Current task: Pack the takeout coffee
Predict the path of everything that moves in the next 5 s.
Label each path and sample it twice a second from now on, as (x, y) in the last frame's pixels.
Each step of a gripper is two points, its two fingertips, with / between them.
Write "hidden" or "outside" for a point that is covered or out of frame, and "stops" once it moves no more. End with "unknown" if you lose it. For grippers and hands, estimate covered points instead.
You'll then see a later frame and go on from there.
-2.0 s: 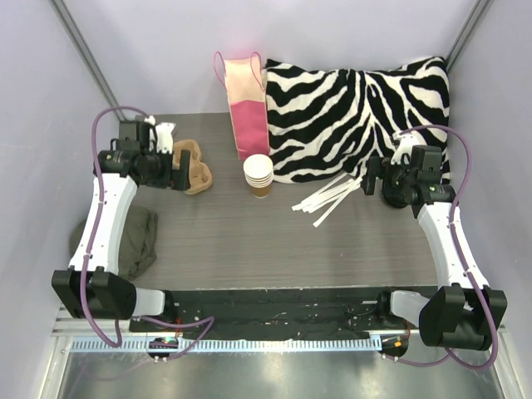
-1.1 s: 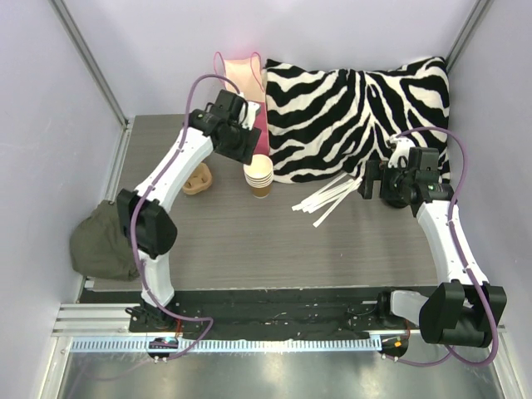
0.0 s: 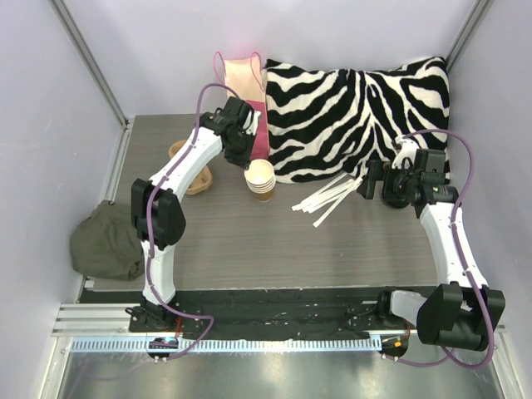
brown paper cup: (260, 177) (260, 177) (263, 180) (265, 183) (265, 183) (264, 183) (263, 181) (265, 177) (264, 161) (251, 197) (243, 207)
robot's left gripper: (247, 167)/(248, 167) (250, 165)/(250, 165) (252, 168)/(252, 168) (254, 174)/(254, 174) (251, 172)/(251, 172) (252, 173)/(252, 173) (251, 172)/(251, 172) (256, 166)/(256, 166) (253, 148)/(253, 148) (235, 193)/(235, 193) (230, 195)/(230, 195)
robot's right gripper: (359, 189)/(385, 190) (359, 189)/(385, 190) (355, 188)/(379, 189) (312, 175)/(330, 176) (284, 177)/(299, 180) (278, 180)/(292, 183) (275, 178)/(286, 182) (279, 180)/(293, 183) (280, 172)/(295, 172) (283, 188)/(297, 187) (262, 209)/(274, 208)

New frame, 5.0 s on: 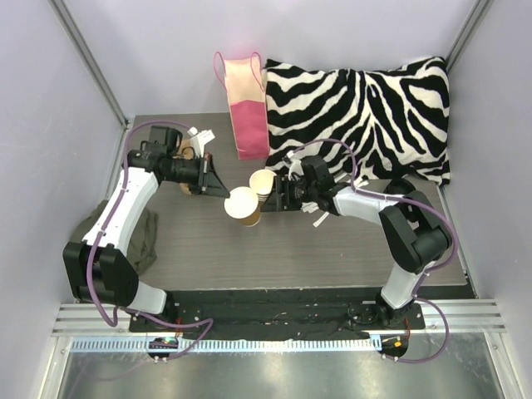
brown paper cup: (243, 206) (251, 215) (260, 223) (267, 230) stops
stack of paper cups: (263, 189) (261, 182) (258, 176) (256, 170) stops
robot's left gripper: (230, 195)/(230, 195) (228, 196)/(228, 196) (248, 208)/(248, 208) (256, 217)/(256, 217) (245, 219)/(258, 223) (234, 182)/(252, 196) (234, 196)/(251, 209) (236, 200)/(252, 211) stops
robot's right gripper: (262, 209)/(274, 208) (254, 189)/(267, 188) (279, 188)/(293, 184) (319, 191)/(338, 184) (340, 183)/(363, 176) (392, 181)/(416, 178) (396, 192)/(409, 192) (392, 189)/(404, 189) (392, 191)/(399, 191) (390, 193)/(395, 193) (392, 193)/(392, 193)

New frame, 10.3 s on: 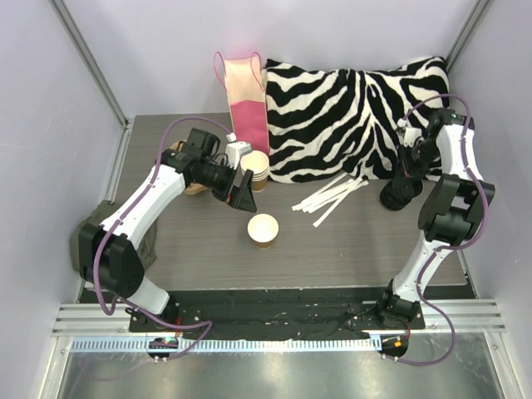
black cup lid: (407, 186) (331, 163) (303, 211) (292, 226) (290, 230) (286, 232) (273, 204) (270, 196) (277, 208) (278, 214) (277, 214)
robot's left gripper: (240, 200)/(256, 209) (240, 179)/(252, 201) (267, 202)/(260, 240) (283, 212)/(274, 245) (288, 221)/(279, 241) (284, 230)/(281, 236) (274, 207)/(275, 213) (268, 194)/(270, 194) (278, 220)/(279, 222) (278, 217)/(279, 220) (275, 216)/(276, 218)
robot's right gripper: (395, 186)/(395, 186) (319, 172)/(319, 172) (296, 224)/(296, 224) (289, 233)/(289, 233) (286, 236)/(286, 236) (284, 231)/(284, 230) (313, 164)/(328, 146) (307, 171)/(323, 154) (285, 207)/(292, 183) (289, 219)/(292, 207) (286, 213)/(287, 209)

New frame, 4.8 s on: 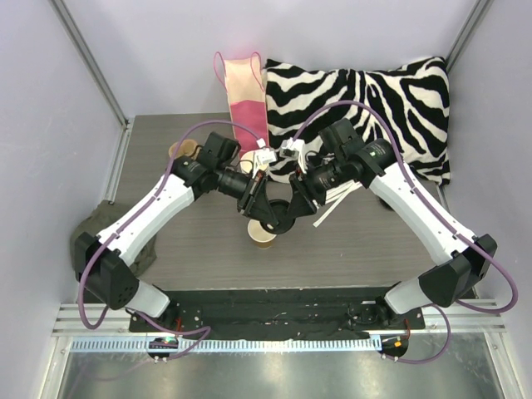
black cup lid: (278, 216) (276, 209) (272, 175) (273, 171) (272, 173) (269, 176) (269, 183) (267, 198) (264, 226) (261, 229) (262, 225)
robot's left gripper: (276, 220)/(277, 222) (273, 212)/(274, 214) (206, 135)/(222, 131) (213, 159)/(234, 152) (243, 169)/(248, 169) (253, 176)/(258, 176) (256, 180)/(257, 181) (254, 193)/(254, 193) (255, 224)/(255, 224) (253, 220)/(253, 220) (254, 216)/(254, 216)
robot's right gripper: (287, 217)/(290, 207) (284, 210)/(285, 206) (279, 175)/(282, 175) (280, 174)/(283, 175) (278, 176)/(282, 177) (276, 179)/(279, 181) (276, 185)/(279, 187) (278, 191)/(288, 196) (291, 208)/(302, 207) (288, 215)/(292, 216) (283, 214)/(285, 215)

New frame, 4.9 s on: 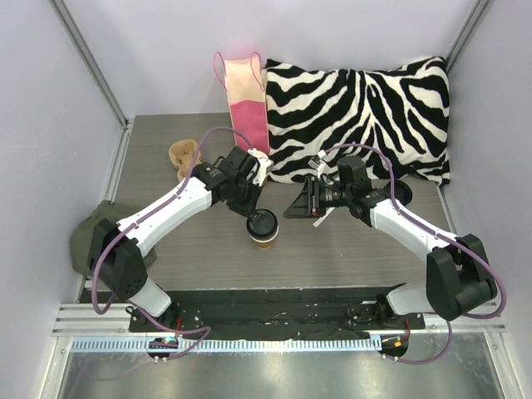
robot's left gripper: (253, 215)/(253, 215) (254, 220)/(254, 220) (254, 220)/(254, 220) (255, 220)/(255, 220) (254, 220)/(255, 220) (245, 215)/(256, 217) (266, 230)/(266, 230) (266, 233)/(266, 233) (263, 234)/(263, 234) (262, 234)/(262, 234) (260, 230)/(260, 230)
robot's right gripper: (284, 214)/(287, 215) (277, 217)/(280, 218) (269, 226)/(272, 227) (265, 230)/(267, 231) stops

